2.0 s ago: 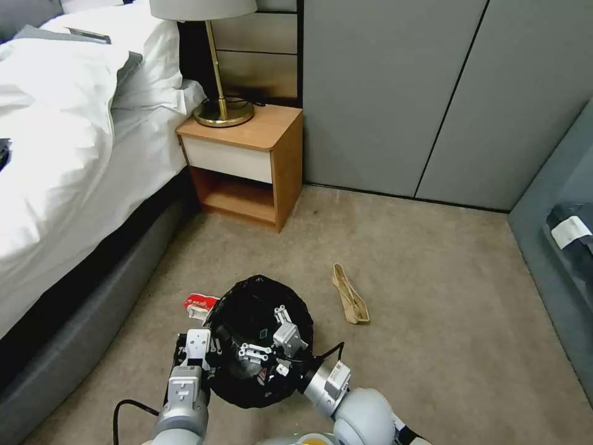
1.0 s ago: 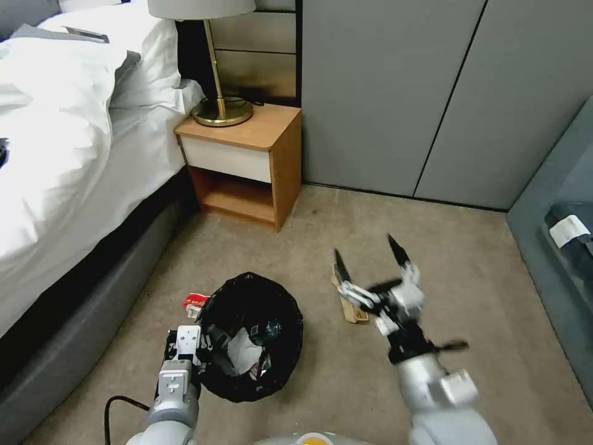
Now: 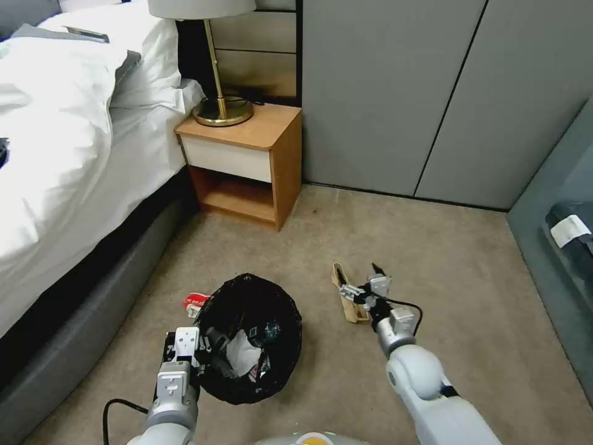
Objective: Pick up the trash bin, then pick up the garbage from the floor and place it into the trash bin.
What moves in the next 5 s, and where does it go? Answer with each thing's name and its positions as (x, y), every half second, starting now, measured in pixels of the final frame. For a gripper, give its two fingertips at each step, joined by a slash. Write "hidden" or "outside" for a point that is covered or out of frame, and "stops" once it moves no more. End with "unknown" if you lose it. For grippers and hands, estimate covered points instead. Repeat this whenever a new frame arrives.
brown paper bag: (350, 295) (350, 295) (351, 293) (351, 292) (353, 288) (321, 263) (261, 301) (245, 346) (248, 337) (248, 339) (248, 368)
robot's right gripper: (373, 263)/(340, 269) (366, 279)/(338, 288) (368, 289)/(351, 294) (358, 293)/(355, 294) (362, 286)/(362, 286) (346, 222)/(346, 222) (263, 328)/(263, 328) (260, 337)/(260, 337) (263, 326)/(261, 328) (278, 312)/(259, 337) (295, 313)/(266, 355)

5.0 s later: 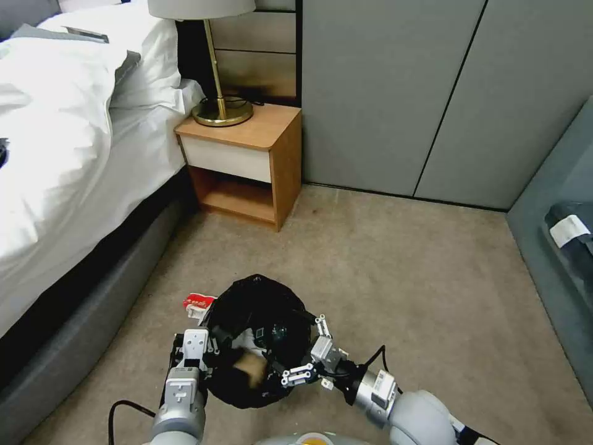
black-lined trash bin: (256, 341) (260, 338) (255, 338) (249, 338) (247, 334) (246, 330) (245, 327) (245, 328) (245, 329) (246, 332) (244, 334)
brown paper bag: (248, 368) (233, 362) (228, 362) (223, 362) (221, 359) (220, 355) (219, 352) (219, 353) (219, 355) (220, 358) (218, 360)
red and white wrapper: (204, 309) (204, 309) (204, 309) (204, 309) hidden hidden hidden (334, 288) (368, 292) (376, 295) (378, 296)
small white and clear wrapper: hidden hidden hidden hidden hidden hidden (261, 438) (287, 430) (308, 426) (312, 426) (313, 426)
robot's left gripper: (206, 320)/(207, 320) (211, 316)/(212, 316) (205, 320)/(206, 320) (198, 319)/(199, 319) (200, 316)/(201, 316) (196, 312)/(197, 312) (194, 310)/(195, 310) (193, 312)/(194, 312) (194, 312)/(194, 312) (196, 315)/(197, 315) (192, 318)/(193, 318)
robot's right gripper: (295, 313)/(266, 355) (306, 294)/(272, 321) (317, 250)/(275, 279) (361, 241)/(312, 264) (389, 254)/(342, 269) (379, 255)/(333, 271) (374, 257)/(329, 274) (370, 254)/(325, 271) (376, 251)/(331, 268) (389, 243)/(350, 257) (394, 248)/(363, 252)

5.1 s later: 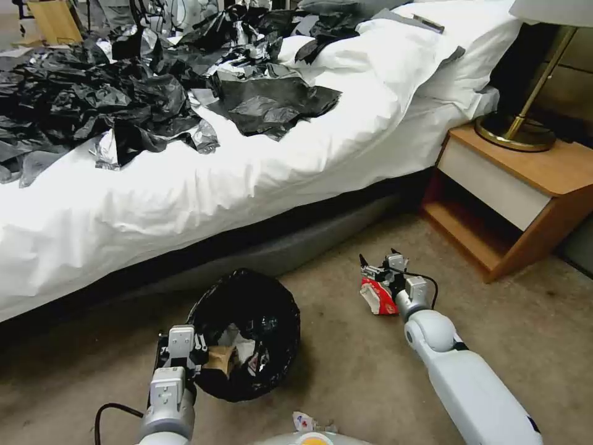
red and white wrapper: (378, 296) (378, 296) (376, 296) (373, 294) (372, 293) (373, 279) (344, 281) (273, 335) (245, 349) (245, 338) (247, 336)
robot's left gripper: (193, 318)/(194, 318) (191, 319)/(192, 319) (191, 319)/(192, 319) (192, 320)/(193, 320) (191, 320)/(192, 320) (193, 321)/(194, 321) (197, 322)/(197, 322) (199, 321)/(200, 321) stops
robot's right gripper: (391, 250)/(360, 255) (383, 269)/(355, 275) (382, 284)/(356, 293) (380, 294)/(363, 299) (370, 292)/(368, 292) (374, 286)/(374, 286) (355, 237)/(355, 237) (257, 341)/(256, 341) (239, 353)/(239, 353) (239, 337)/(236, 342) (257, 320)/(240, 350)

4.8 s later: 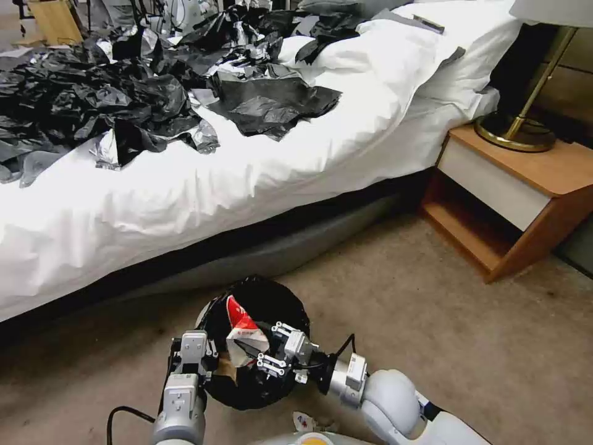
black-lined trash bin: (253, 342) (252, 342) (251, 343) (246, 343) (244, 340) (243, 338) (241, 337) (238, 334) (231, 331) (232, 332) (234, 337)
brown paper bag: (224, 366) (224, 366) (223, 367) (220, 367) (218, 364) (217, 362) (216, 362) (213, 359) (207, 356) (208, 357) (209, 362)
red and white wrapper: (246, 332) (249, 343) (248, 344) (244, 344) (243, 340) (241, 338) (238, 335) (235, 330) stops
small white and clear wrapper: (313, 426) (313, 426) (313, 426) (313, 426) (313, 422) (313, 396) (313, 342) (312, 335) stops
robot's left gripper: (204, 322)/(204, 322) (203, 322)/(203, 322) (202, 323)/(203, 323) (198, 323)/(199, 323) (195, 321)/(196, 321) (192, 320)/(193, 320) (191, 319)/(192, 319) (188, 317)/(189, 317) (180, 315)/(181, 315) (182, 317)/(182, 316) (183, 321)/(184, 321)
robot's right gripper: (249, 324)/(238, 343) (267, 312)/(243, 356) (281, 288)/(252, 335) (356, 244)/(309, 267) (367, 264)/(322, 280) (365, 259)/(320, 275) (366, 257)/(322, 273) (364, 255)/(323, 275) (334, 291)/(310, 319) (320, 321)/(306, 354) (319, 322)/(305, 354)

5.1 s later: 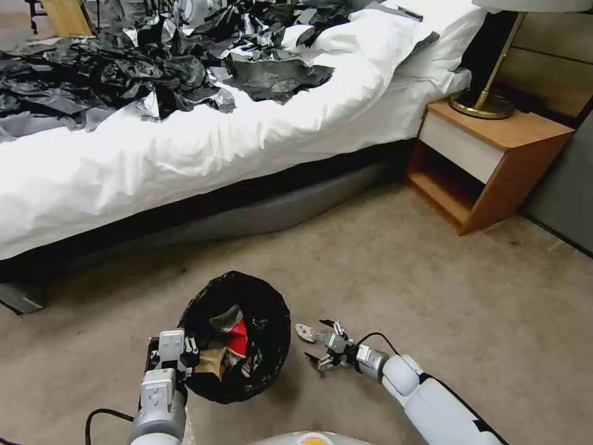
small white and clear wrapper: (312, 335) (312, 335) (313, 334) (316, 333) (313, 304) (308, 258) (291, 233) (228, 295) (233, 310) (241, 333) (250, 359)
robot's right gripper: (320, 322)/(306, 353) (321, 322)/(307, 352) (319, 325)/(309, 345) (319, 336)/(315, 343) (321, 334)/(321, 334) (320, 297)/(320, 297) (285, 233)/(285, 233) (223, 311)/(223, 312) (236, 311)/(227, 323) (250, 305)/(226, 340) (266, 281)/(233, 324)

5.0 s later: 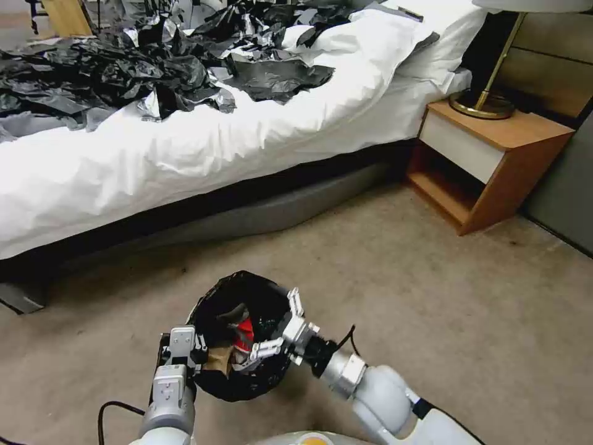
robot's right gripper: (266, 281)/(233, 324) (365, 225)/(315, 250) (394, 276)/(348, 289) (397, 268)/(351, 280) (397, 264)/(351, 276) (398, 258)/(352, 271) (401, 253)/(355, 266) (399, 253)/(354, 265) (399, 253)/(353, 265) (395, 254)/(350, 268) (393, 255)/(348, 268)

